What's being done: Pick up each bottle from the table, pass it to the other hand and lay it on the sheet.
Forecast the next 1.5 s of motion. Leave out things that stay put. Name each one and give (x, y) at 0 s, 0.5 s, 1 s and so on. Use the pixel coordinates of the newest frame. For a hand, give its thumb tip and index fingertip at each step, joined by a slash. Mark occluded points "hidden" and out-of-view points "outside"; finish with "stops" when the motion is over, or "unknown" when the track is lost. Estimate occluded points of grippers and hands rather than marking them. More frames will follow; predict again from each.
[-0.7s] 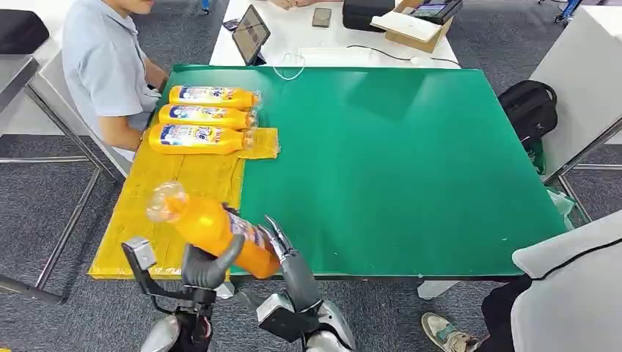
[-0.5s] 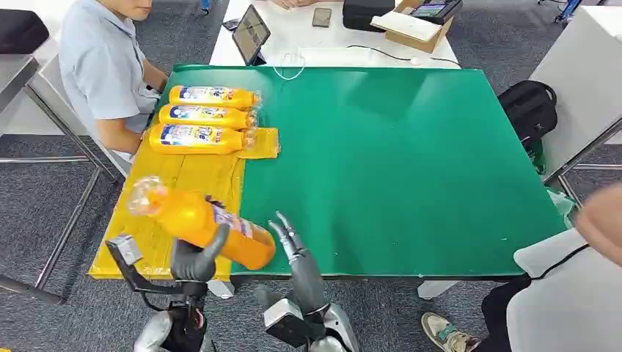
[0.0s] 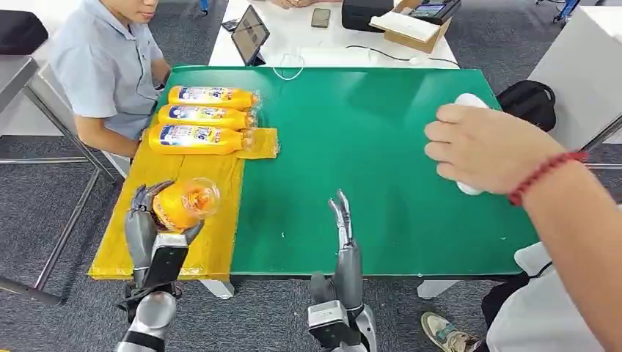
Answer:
orange juice bottle: (183, 205) (191, 212) (199, 210) (206, 208)
white handheld device: (471, 144) (446, 154) hidden hidden
left robot hand: (201, 223)/(172, 182) (218, 220)/(203, 188) (236, 215)/(212, 178) (255, 211)/(222, 168)
right robot hand: (317, 275)/(330, 201) (311, 266)/(320, 200) (307, 270)/(315, 204) (303, 273)/(311, 208)
human hand with red bracelet: (461, 107)/(438, 113) (434, 122)/(413, 130) (509, 110)/(489, 117) (584, 98)/(565, 104)

